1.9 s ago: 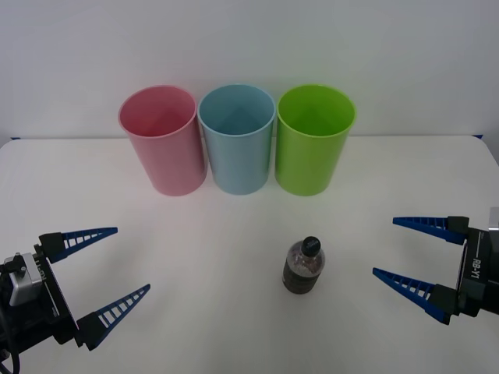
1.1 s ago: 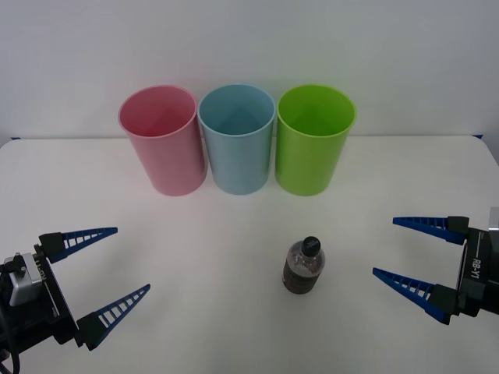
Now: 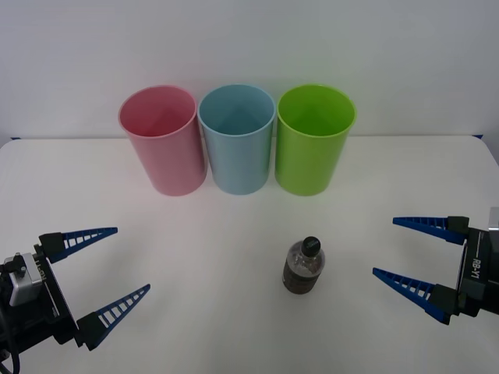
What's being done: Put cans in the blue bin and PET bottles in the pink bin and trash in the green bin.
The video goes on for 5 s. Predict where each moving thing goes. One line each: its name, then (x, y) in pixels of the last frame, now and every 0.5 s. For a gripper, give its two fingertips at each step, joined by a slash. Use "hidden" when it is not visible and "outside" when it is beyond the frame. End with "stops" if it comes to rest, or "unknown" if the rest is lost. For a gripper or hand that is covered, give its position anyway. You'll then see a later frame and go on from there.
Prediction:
robot's right gripper: (378, 270)/(395, 223) (378, 270)/(395, 223) (379, 260)/(398, 212) (400, 263)/(416, 217) (413, 288)/(429, 239) (409, 308)/(426, 260) (388, 324)/(404, 278) (361, 315)/(383, 274) (327, 306)/(352, 268) (299, 297)/(327, 261) (281, 283)/(312, 251)

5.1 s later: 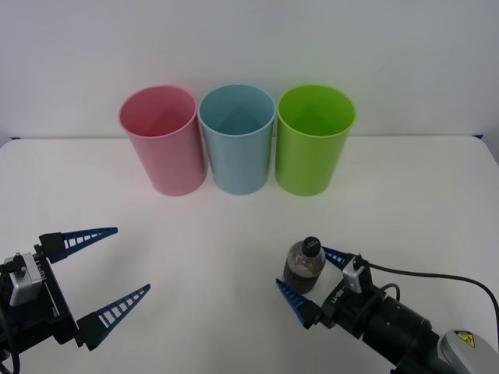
PET bottle with black cap: (303, 266) (304, 265) (309, 263) (318, 258) (328, 239) (338, 201) (294, 141) (231, 90) (184, 63) (152, 46) (146, 48)
robot's right gripper: (279, 280)/(311, 248) (278, 275)/(308, 246) (289, 262)/(298, 254) (293, 259)/(300, 252) (318, 242)/(325, 233) (318, 210)/(324, 199) (273, 141)/(280, 131) (206, 90)/(216, 84) (162, 64)/(173, 60) (132, 47)/(145, 44) (133, 57)/(144, 53)

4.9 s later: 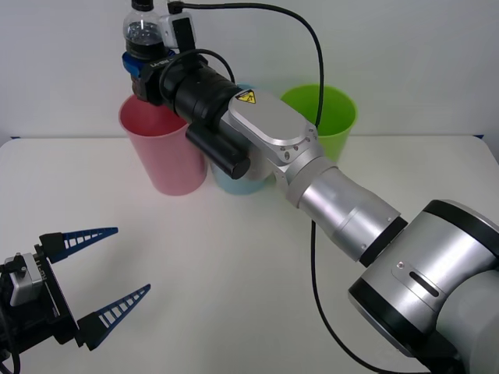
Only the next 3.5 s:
PET bottle with black cap: (147, 45) (146, 55) (159, 116) (163, 143) stops
robot's right gripper: (131, 52)/(143, 49) (133, 63)/(144, 59) (123, 69)/(157, 56) (114, 73)/(163, 54) (106, 66)/(157, 49) (146, 77)/(192, 55) (237, 125)/(266, 90) (319, 190)/(336, 144)

